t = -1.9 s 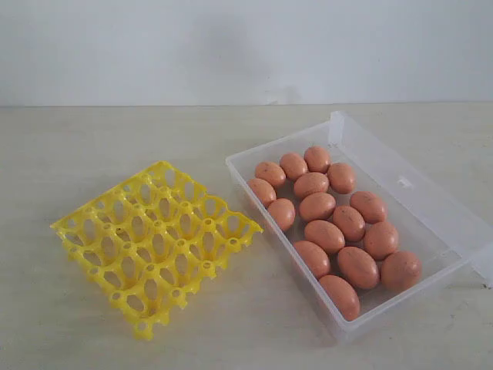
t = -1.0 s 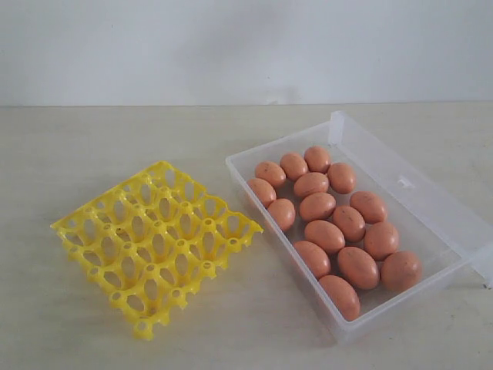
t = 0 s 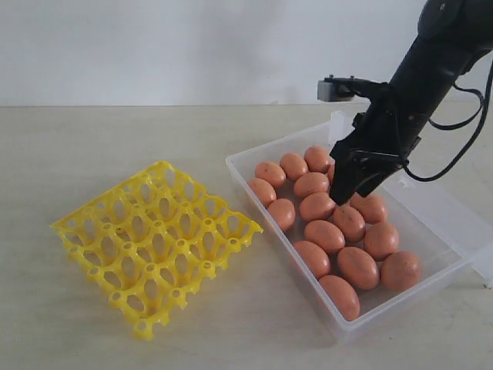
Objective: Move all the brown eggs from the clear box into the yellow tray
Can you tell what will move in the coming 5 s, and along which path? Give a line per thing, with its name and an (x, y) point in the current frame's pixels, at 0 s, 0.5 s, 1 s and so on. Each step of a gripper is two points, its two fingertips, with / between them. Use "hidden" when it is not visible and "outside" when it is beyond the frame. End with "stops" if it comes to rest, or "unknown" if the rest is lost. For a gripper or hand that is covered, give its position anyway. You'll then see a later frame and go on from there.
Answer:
brown egg: (368, 207) (368, 207) (370, 209) (372, 212) (353, 159) (236, 148) (115, 152) (91, 147) hidden hidden (2, 52)
brown egg: (349, 223) (349, 223) (352, 227) (355, 231) stops
brown egg: (381, 240) (381, 240) (389, 244) (397, 247) stops
robot's right gripper: (334, 199)/(356, 192) (348, 192)/(370, 180) (345, 210)/(367, 199) (347, 212)/(366, 204) (343, 150)/(366, 145) (207, 133)/(229, 125) (58, 149)/(87, 127) (58, 128)/(95, 121) (23, 79)/(37, 42) outside (11, 70)/(38, 79)

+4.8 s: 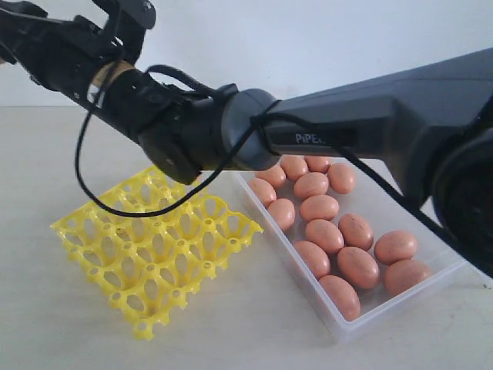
brown egg: (2, 52) hidden hidden hidden hidden hidden (80, 230) stops
robot's right gripper: outside/(17, 27) (14, 173)/(40, 160) (51, 212)/(73, 192) (49, 218)/(71, 198) (53, 228)/(75, 207) (52, 228)/(75, 207) (43, 227)/(78, 194) outside/(0, 66) (333, 66)/(333, 66) (337, 175)/(342, 173) (317, 200)/(343, 195)

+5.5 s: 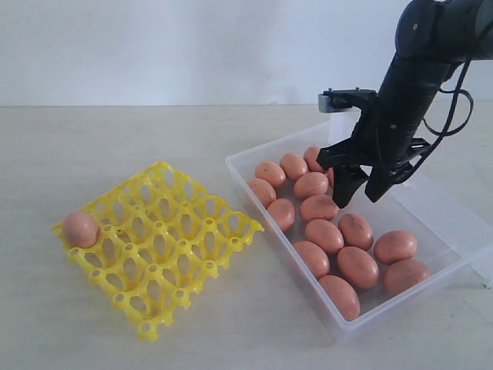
brown egg: (356, 232) (356, 232) (356, 232) (356, 235) (356, 236) (352, 201) (332, 103) (250, 98) (86, 89) hidden hidden
brown egg: (395, 247) (395, 247) (395, 247) (394, 248) (392, 248) (385, 245) (363, 239) (350, 237) stops
robot's right gripper: (336, 204)/(366, 199) (336, 199)/(367, 194) (332, 216)/(362, 213) (334, 224)/(364, 220) (334, 241)/(359, 240) (332, 207)/(356, 204) (308, 66)/(335, 65) (242, 12)/(265, 38) (72, 86)/(99, 96) (57, 179)/(88, 170) (76, 193)/(104, 182)

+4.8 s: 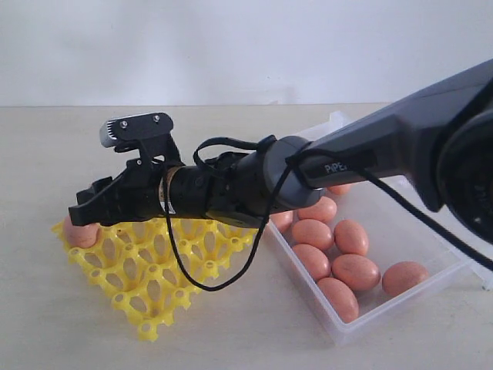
robot's right gripper: (81, 200)/(110, 190) (86, 199)/(113, 186) (93, 208)/(120, 195) (94, 208)/(121, 195) (96, 212)/(128, 197) (93, 211)/(132, 192) (214, 112)/(227, 102) (391, 159)/(392, 158) (345, 191)/(375, 188) (334, 230)/(365, 229) (329, 231)/(360, 231)

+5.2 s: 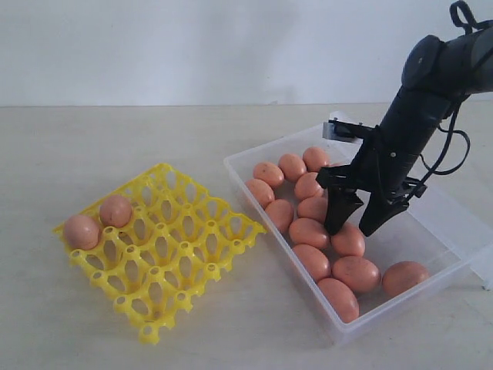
brown egg: (347, 240) (346, 242) (346, 242) (342, 242) (340, 242) (341, 243) (342, 244) (321, 202) (224, 147) (128, 91) (71, 48)
robot's right gripper: (328, 231)/(359, 232) (331, 233)/(353, 235) (331, 234)/(353, 235) (332, 235)/(353, 236) (325, 234)/(345, 235) (318, 250)/(343, 252) (320, 251)/(341, 252) (320, 176)/(345, 176) (207, 121)/(240, 112) (93, 101)/(129, 88) (63, 51)/(102, 48)

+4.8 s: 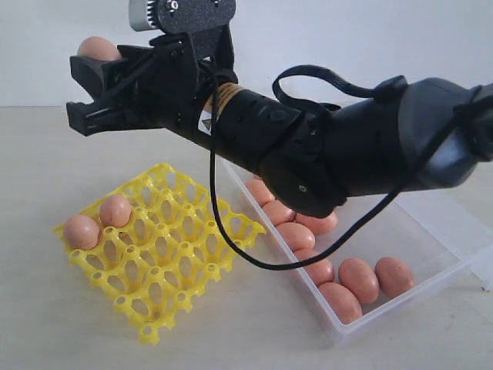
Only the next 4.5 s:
brown egg: (99, 57) (29, 34) (62, 101) hidden (104, 130) (127, 154) (126, 174) (133, 182) (149, 170) (144, 174)
robot's right gripper: (76, 67)/(115, 56) (10, 40)/(49, 37) (47, 109)/(81, 96) (81, 143)/(111, 132) (60, 123)/(92, 124) (119, 144)/(147, 146) (112, 177)/(140, 169) (121, 187)/(147, 174) (139, 173)/(164, 163) (132, 179)/(157, 167)

